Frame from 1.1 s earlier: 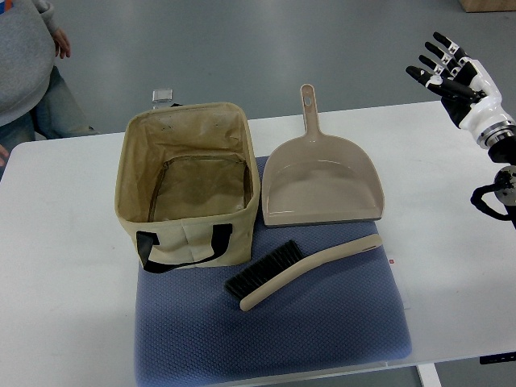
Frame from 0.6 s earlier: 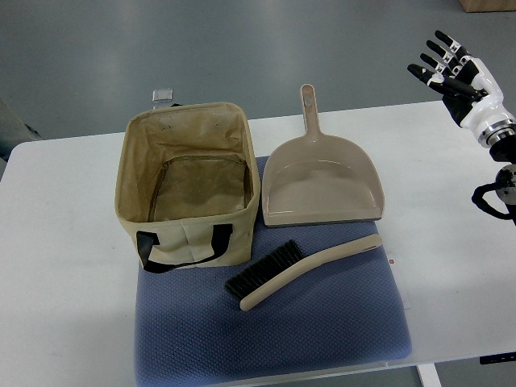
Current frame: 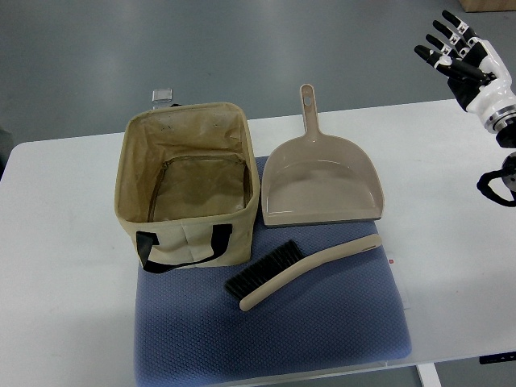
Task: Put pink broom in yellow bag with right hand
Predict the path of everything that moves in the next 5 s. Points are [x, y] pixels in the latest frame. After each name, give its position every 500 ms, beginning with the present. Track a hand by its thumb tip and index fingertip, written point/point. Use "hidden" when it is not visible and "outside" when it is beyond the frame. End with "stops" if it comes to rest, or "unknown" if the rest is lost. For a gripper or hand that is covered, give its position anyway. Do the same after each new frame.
white and black robot hand: [415, 48]/[427, 36] [422, 45]/[435, 32] [418, 52]/[430, 33] [395, 141]/[377, 105] [372, 231]/[324, 177] [357, 246]/[309, 209] [335, 256]/[301, 237] [335, 261]/[309, 249] [334, 261]/[310, 251] [332, 261]/[311, 251] [334, 256]/[317, 245]

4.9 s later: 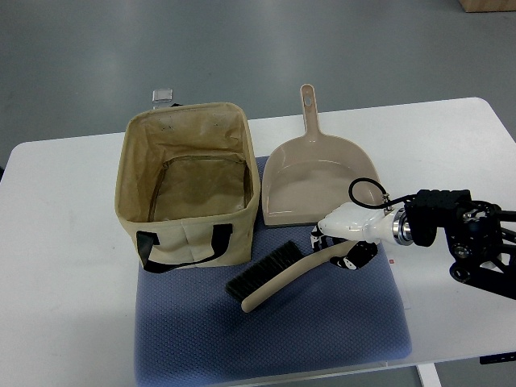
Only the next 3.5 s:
pink broom with black bristles: [293, 270] [323, 221] [362, 136] [306, 96] [206, 141] [203, 186] [206, 195] [206, 195]
white and black robot hand: [331, 260]/[314, 250] [363, 214]/[348, 203] [409, 129]/[393, 118] [357, 82]/[340, 71] [259, 110]/[227, 89] [276, 117]/[228, 69] [324, 88]/[302, 37] [372, 80]/[387, 61]

